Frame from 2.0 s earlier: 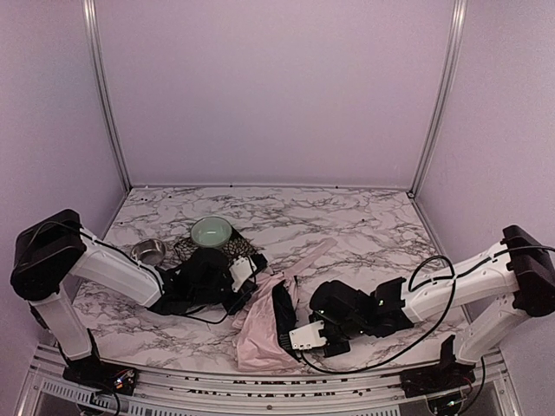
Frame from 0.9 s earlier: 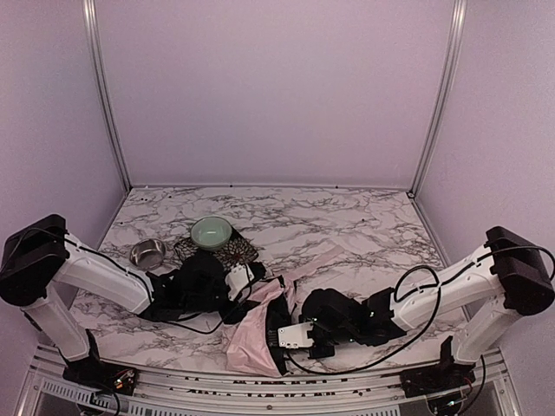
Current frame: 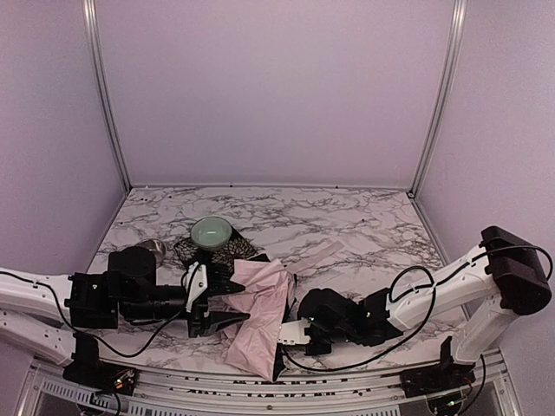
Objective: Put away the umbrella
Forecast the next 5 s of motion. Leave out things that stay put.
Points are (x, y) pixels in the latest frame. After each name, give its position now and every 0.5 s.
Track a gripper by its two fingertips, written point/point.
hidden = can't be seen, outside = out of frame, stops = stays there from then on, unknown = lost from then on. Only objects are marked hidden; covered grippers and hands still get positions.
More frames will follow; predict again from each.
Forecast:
pink folding umbrella: (265, 317) (265, 317) (269, 314) (274, 315) (278, 317) stops
robot's left gripper: (243, 288)/(248, 314) (250, 306)/(253, 316) (253, 303)/(253, 303) (258, 286)/(258, 286) (264, 294)/(264, 294) (265, 294)/(265, 294) (265, 294)/(265, 294) (266, 295)/(266, 295) (251, 276)/(260, 286) (221, 228)/(237, 238) (221, 288)/(227, 312)
robot's right gripper: (292, 333)/(292, 332) (291, 333)/(291, 331) (292, 332)/(292, 331) (294, 331)/(294, 330) (299, 336)/(298, 329) (302, 344)/(301, 304) (273, 340)/(268, 308) (272, 333)/(266, 309) (272, 337)/(269, 318) (273, 345)/(271, 328) (269, 344)/(268, 330)

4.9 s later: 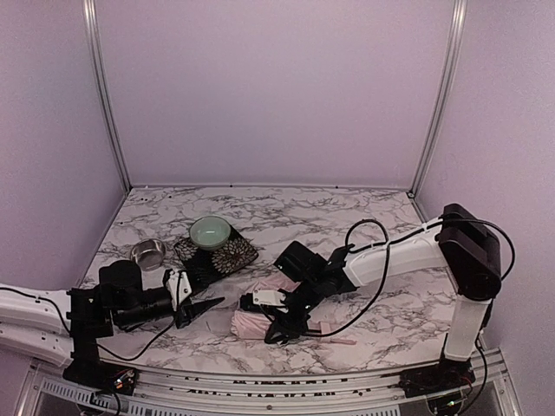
pink folding umbrella: (279, 316) (279, 317) (279, 317) (281, 316) (282, 315) (282, 314) (279, 312) (285, 306) (291, 309) (294, 313) (293, 314)
robot's left gripper: (217, 280)/(224, 299) (255, 315)/(251, 355) (255, 315)/(252, 343) (263, 327)/(262, 340) (263, 328)/(262, 340) (263, 329)/(262, 340) (264, 331)/(263, 342) (268, 326)/(268, 337) (273, 322)/(274, 330) (278, 329)/(278, 335) (278, 328)/(278, 334)
robot's right gripper: (269, 344)/(268, 330) (267, 347)/(265, 335) (269, 345)/(267, 332) (277, 345)/(275, 328) (295, 323)/(299, 302) (310, 309)/(321, 305) (290, 304)/(290, 304) (282, 295)/(282, 295) (292, 283)/(300, 280) (303, 289)/(310, 266) (302, 349)/(298, 308)

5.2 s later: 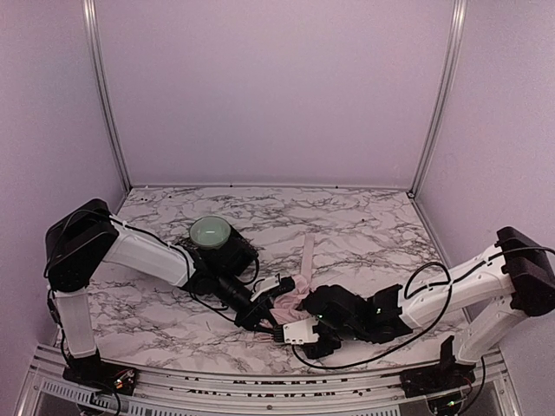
pink folding umbrella: (293, 314) (290, 313) (286, 314) (282, 320) (281, 324) (282, 324) (285, 323) (289, 321) (290, 322) (286, 324) (281, 327)
robot's left gripper: (277, 329)/(277, 335) (271, 327)/(271, 337) (238, 297)/(242, 321) (251, 326)/(248, 362) (260, 314)/(255, 350) (257, 327)/(256, 340) (265, 334)/(265, 344) (267, 331)/(267, 339) (269, 336)/(268, 343) (262, 330)/(262, 345) (226, 310)/(228, 330)
robot's right gripper: (302, 344)/(298, 310) (295, 337)/(294, 317) (291, 339)/(290, 329) (282, 338)/(282, 331) (279, 347)/(278, 341) (280, 344)/(279, 337) (293, 332)/(292, 313) (303, 345)/(301, 318) (294, 347)/(293, 318) (287, 339)/(286, 325) (284, 343)/(283, 331)

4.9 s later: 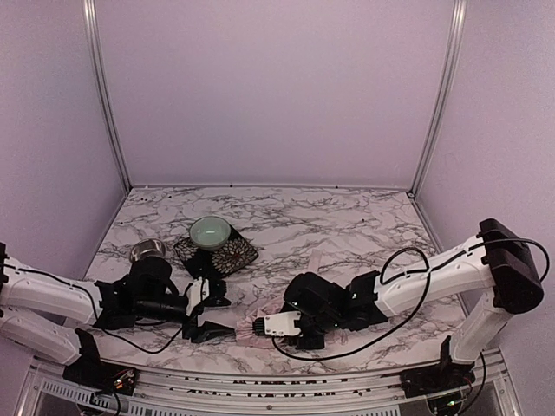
pink folding umbrella: (282, 325) (279, 334) (279, 335) (282, 333) (289, 329) (294, 330) (294, 330) (295, 331) (292, 331) (285, 330) (284, 327)
robot's left gripper: (230, 305)/(233, 331) (242, 331)/(240, 358) (260, 328)/(253, 360) (263, 330)/(262, 344) (271, 331)/(269, 344) (277, 328)/(276, 339) (276, 331)/(275, 341) (275, 333)/(274, 342) (271, 334)/(270, 342) (237, 298)/(242, 330) (249, 315)/(248, 350)
robot's right gripper: (285, 342)/(284, 329) (281, 349)/(280, 340) (278, 352)/(276, 346) (281, 345)/(280, 338) (296, 318)/(297, 298) (312, 326)/(313, 299) (302, 349)/(299, 316) (302, 349)/(299, 309) (293, 343)/(292, 328) stops

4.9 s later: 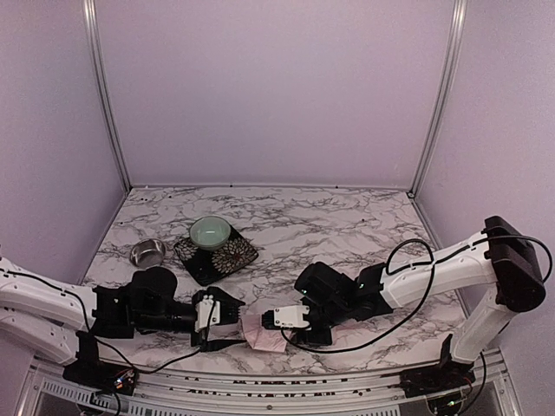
pink folding umbrella: (284, 327) (284, 326) (284, 325) (284, 325) (285, 326) (285, 327) (285, 328) (284, 328) (286, 329) (292, 328) (285, 310)
robot's left gripper: (244, 306)/(245, 341) (274, 337)/(271, 359) (275, 353)/(275, 353) (280, 350)/(280, 350) (282, 352)/(282, 352) (283, 352)/(283, 352) (267, 344)/(256, 380) (263, 304)/(263, 341) (272, 308)/(269, 337) (277, 322)/(275, 335) (264, 311)/(266, 323)
robot's right gripper: (292, 343)/(291, 328) (292, 342)/(291, 328) (293, 337)/(294, 324) (296, 338)/(297, 327) (292, 346)/(295, 327) (289, 341)/(292, 329) (283, 336)/(286, 326) (282, 337)/(284, 328) (284, 339)/(285, 330) (290, 336)/(292, 320) (311, 269)/(319, 248)

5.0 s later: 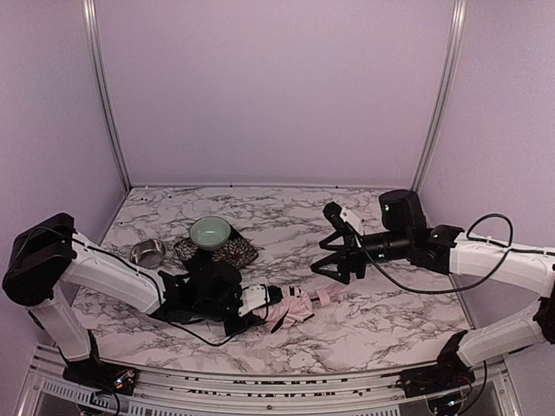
pink folding umbrella: (284, 309) (264, 248) (250, 236) (238, 226) (222, 223) (227, 219) (279, 312) (304, 329) (299, 336) (289, 327) (288, 325)
robot's left gripper: (261, 308)/(264, 320) (241, 256)/(249, 267) (228, 243)/(237, 254) (217, 234)/(227, 244) (198, 230)/(209, 238) (206, 221)/(214, 232) (261, 314)/(256, 333) (285, 329)/(280, 346) (273, 335)/(272, 348) (270, 332)/(271, 343) (272, 327)/(274, 336)
robot's right gripper: (312, 268)/(320, 246) (315, 269)/(321, 244) (290, 293)/(293, 269) (283, 290)/(283, 290) (282, 329)/(282, 329) (277, 323)/(277, 323) (258, 259)/(258, 259) (264, 230)/(264, 230) (262, 277)/(262, 277) (281, 291)/(281, 291) (267, 327)/(267, 327)

